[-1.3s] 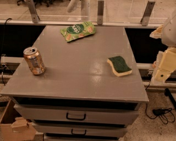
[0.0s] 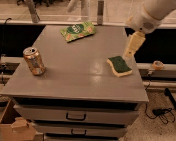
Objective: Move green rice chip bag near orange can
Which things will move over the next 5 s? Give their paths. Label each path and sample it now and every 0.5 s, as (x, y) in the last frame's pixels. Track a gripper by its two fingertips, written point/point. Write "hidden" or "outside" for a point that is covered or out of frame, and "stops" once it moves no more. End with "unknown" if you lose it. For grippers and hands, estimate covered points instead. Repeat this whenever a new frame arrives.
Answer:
green rice chip bag: (78, 32) (78, 32) (78, 32) (78, 32) (78, 32) (78, 32) (78, 32) (78, 32) (76, 33) (72, 34) (69, 36)
robot gripper with yellow fingers: (125, 58)/(125, 23) (117, 54)/(119, 21) (109, 51)/(113, 19) (100, 47)/(106, 18) (90, 42)/(99, 19) (83, 37)/(94, 19) (78, 31)/(85, 22) (77, 30)/(83, 23) (76, 30)/(81, 23) (76, 29)/(80, 23) (76, 28)/(79, 23)

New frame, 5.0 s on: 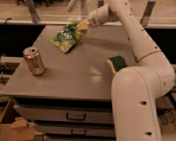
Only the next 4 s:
green rice chip bag: (69, 36) (63, 43) (59, 49) (59, 50) (59, 51) stops
robot gripper with yellow fingers: (76, 28)/(79, 23) (70, 32)/(74, 27) (66, 37)/(68, 32) (66, 39)/(69, 33) (65, 40)/(69, 34) (67, 44)/(72, 29) (70, 44)/(78, 22) (86, 34)/(97, 13) (104, 24)/(120, 4)

